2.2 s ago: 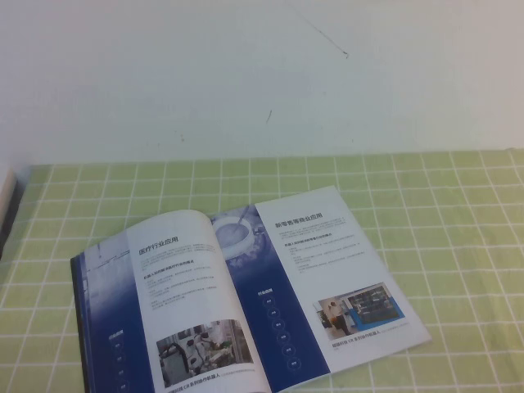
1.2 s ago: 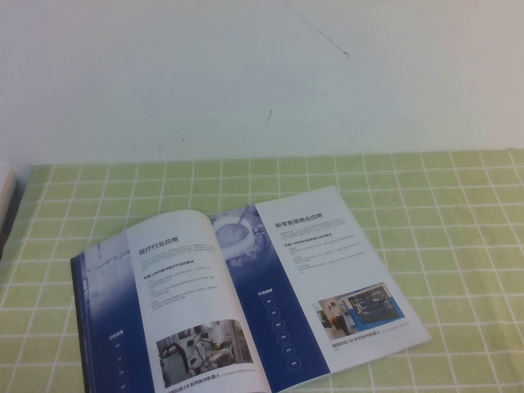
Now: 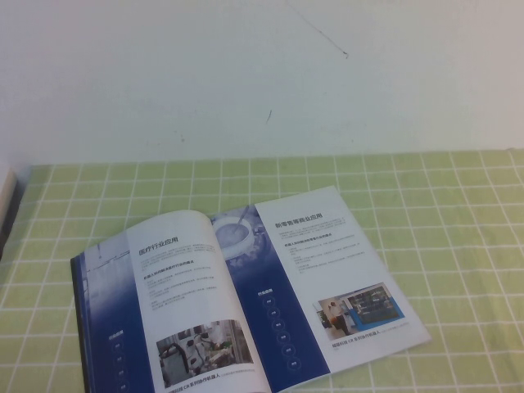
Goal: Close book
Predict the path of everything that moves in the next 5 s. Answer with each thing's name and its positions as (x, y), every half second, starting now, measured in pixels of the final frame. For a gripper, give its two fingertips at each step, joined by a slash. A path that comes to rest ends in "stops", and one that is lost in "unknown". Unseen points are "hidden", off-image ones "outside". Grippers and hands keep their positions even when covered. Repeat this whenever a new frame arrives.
dark blue book: (242, 303) (242, 303) (242, 303) (242, 303) (242, 303) (242, 303) (242, 303) (242, 303) (242, 301) (244, 296) (248, 288)
left gripper: outside outside outside outside outside (77, 327)/(76, 340) (99, 304)/(97, 316) (105, 306)/(102, 318) (139, 302)/(136, 314) (200, 282)/(196, 292) (265, 253)/(262, 263)
right gripper: outside outside outside outside outside (380, 249)/(386, 260) (345, 289)/(350, 300) (344, 288)/(349, 299) (343, 288)/(349, 299) (346, 251)/(352, 262) (350, 189)/(356, 201)

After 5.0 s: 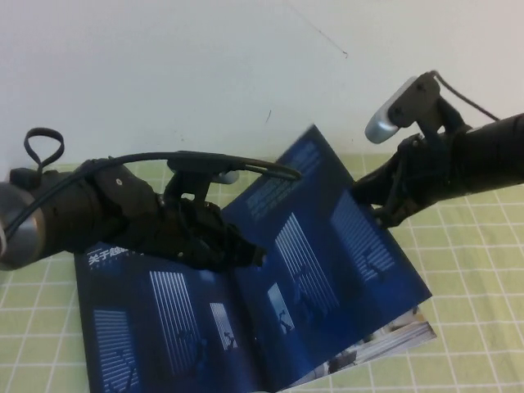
dark blue book: (248, 288) (244, 303) (246, 303) (246, 303) (246, 303) (245, 303) (245, 303) (245, 303) (251, 300) (263, 294) (299, 273)
left gripper: (265, 253)/(262, 263) (148, 306)/(143, 321) (122, 332)/(119, 347) (139, 324)/(138, 338) (137, 325)/(135, 339) (132, 322)/(131, 335) (128, 318)/(127, 331) (124, 314)/(123, 327) (135, 313)/(134, 324) (157, 303)/(156, 314) (219, 261)/(219, 273)
right gripper: (350, 189)/(356, 201) (350, 298)/(355, 309) (350, 296)/(355, 307) (350, 296)/(355, 307) (350, 296)/(355, 307) (350, 296)/(355, 307) (350, 296)/(355, 307) (350, 296)/(355, 307) (350, 296)/(355, 307) (350, 291)/(355, 303) (353, 270)/(359, 281)

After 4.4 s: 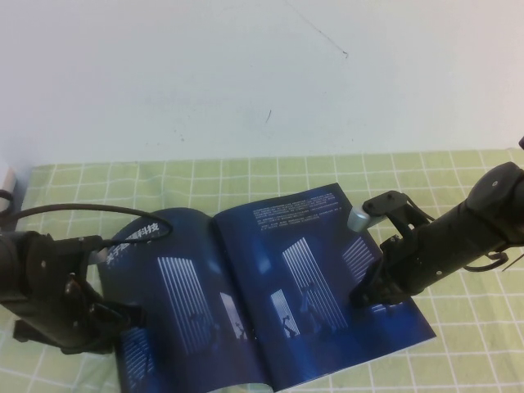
dark blue book: (256, 298) (292, 278) (315, 271) (318, 280) stops
left gripper: (144, 311)/(143, 323) (207, 270)/(206, 282) (204, 239)/(203, 254) (144, 230)/(142, 249) outside (24, 330)/(25, 346) (53, 359)/(55, 375) outside outside outside outside
right gripper: (350, 296)/(355, 307) (353, 274)/(359, 286) (355, 261)/(361, 273) outside outside outside outside outside outside outside outside

